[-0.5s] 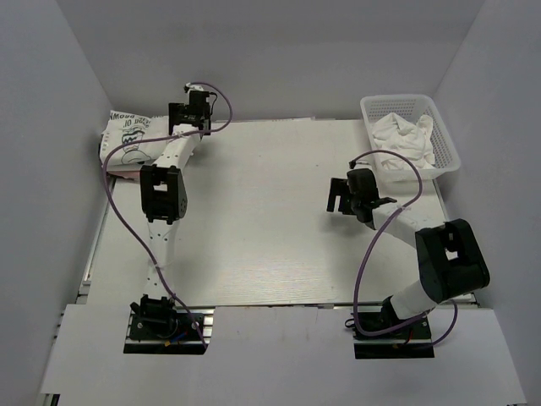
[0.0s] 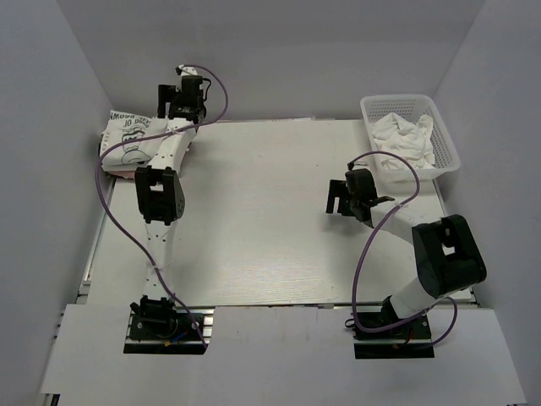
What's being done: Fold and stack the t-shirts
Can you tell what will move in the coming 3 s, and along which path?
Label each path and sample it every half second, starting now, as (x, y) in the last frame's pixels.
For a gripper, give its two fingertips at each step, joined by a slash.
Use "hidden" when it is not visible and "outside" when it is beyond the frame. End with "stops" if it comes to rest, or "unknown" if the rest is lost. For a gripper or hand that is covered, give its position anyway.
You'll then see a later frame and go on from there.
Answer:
robot's left gripper: (159, 110)/(183, 111) (164, 120)/(187, 124) (157, 125)/(171, 126) (153, 129)/(160, 129) (151, 126)/(153, 126) (165, 142)/(174, 144) (156, 126)/(181, 129)

